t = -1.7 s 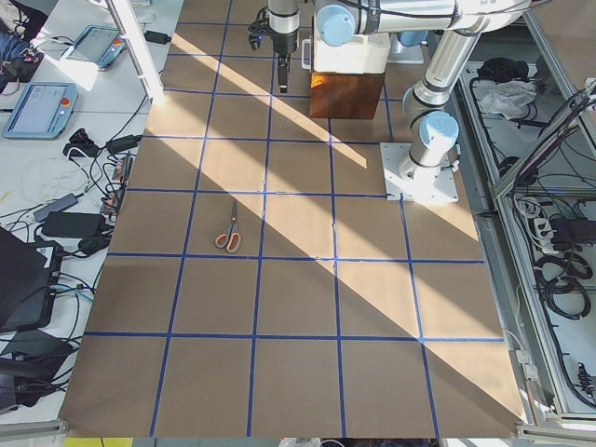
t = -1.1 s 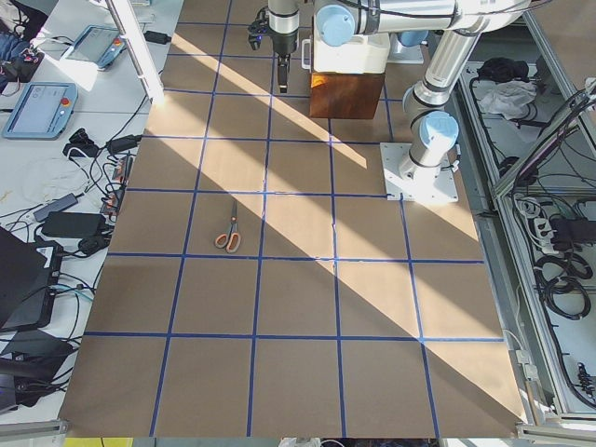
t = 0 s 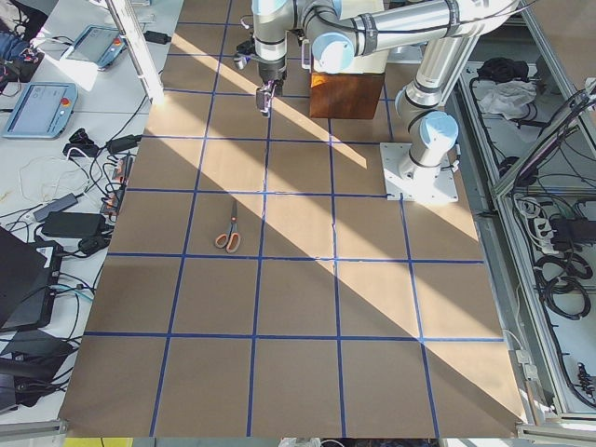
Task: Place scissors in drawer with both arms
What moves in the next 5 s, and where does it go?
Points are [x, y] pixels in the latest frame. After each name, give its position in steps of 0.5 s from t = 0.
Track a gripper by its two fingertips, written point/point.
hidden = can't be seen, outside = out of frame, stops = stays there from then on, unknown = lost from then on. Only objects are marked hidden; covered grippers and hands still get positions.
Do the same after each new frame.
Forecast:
orange-handled scissors: [230, 231] [230, 231] [230, 231] [230, 231] [230, 231] [230, 231] [230, 231] [230, 231] [230, 231] [230, 230] [226, 217]
wooden drawer with white handle: [329, 60] [329, 60] [329, 60] [329, 60] [324, 60] [320, 60] [315, 60] [311, 60] [307, 60] [304, 61] [298, 61]
left gripper: [265, 116]/[275, 103] [253, 148]/[267, 138] [241, 180]/[259, 173] [229, 212]/[252, 209] [218, 221]/[243, 220] [218, 225]/[241, 224] [220, 227]/[239, 227] [222, 229]/[238, 229] [225, 230]/[236, 230] [228, 229]/[233, 229] [224, 215]/[229, 215]
right gripper: outside outside outside [282, 58]/[304, 53] [277, 62]/[299, 59] [272, 61]/[294, 59] [267, 59]/[290, 57] [263, 57]/[285, 56] [259, 56]/[281, 55] [254, 56]/[277, 55] [248, 55]/[271, 54]

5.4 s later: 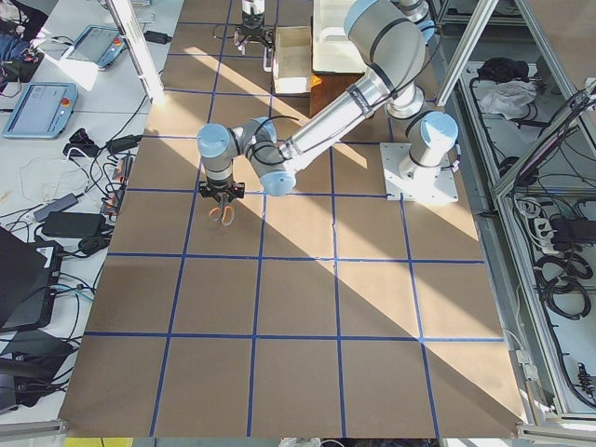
orange-handled scissors: [223, 206] [226, 186] [229, 176] [233, 168] [236, 148] [242, 110] [259, 87] [276, 67] [287, 59] [293, 60] [293, 65]
left gripper: [221, 204]/[226, 204] [223, 183]/[229, 183] [226, 173]/[232, 173] [229, 165]/[235, 165] [233, 145]/[238, 145] [239, 107]/[245, 107] [256, 83]/[261, 83] [273, 64]/[279, 64] [285, 56]/[290, 56] [290, 58]/[295, 58] [287, 57]/[300, 56]
right gripper: [243, 54]/[266, 54] [240, 54]/[263, 54] [238, 48]/[261, 48] [240, 27]/[264, 29] [245, 5]/[267, 9] outside outside outside outside outside outside

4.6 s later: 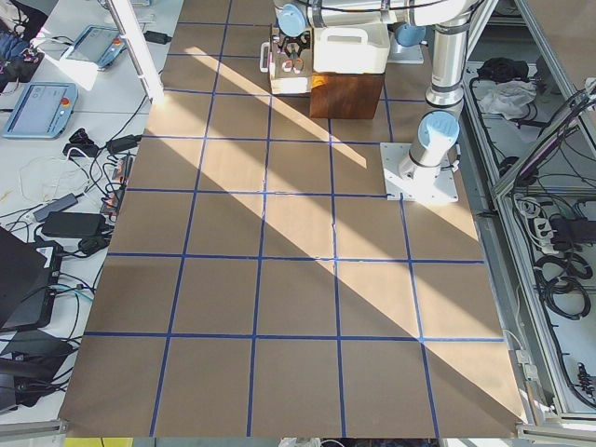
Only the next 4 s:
left gripper: [291, 59]/[296, 59] [286, 56]/[301, 55] [281, 51]/[300, 49] [275, 40]/[291, 36] [269, 55]/[280, 48] [263, 72]/[270, 61] [264, 82]/[267, 69] [274, 83]/[276, 70] [279, 83]/[280, 70]

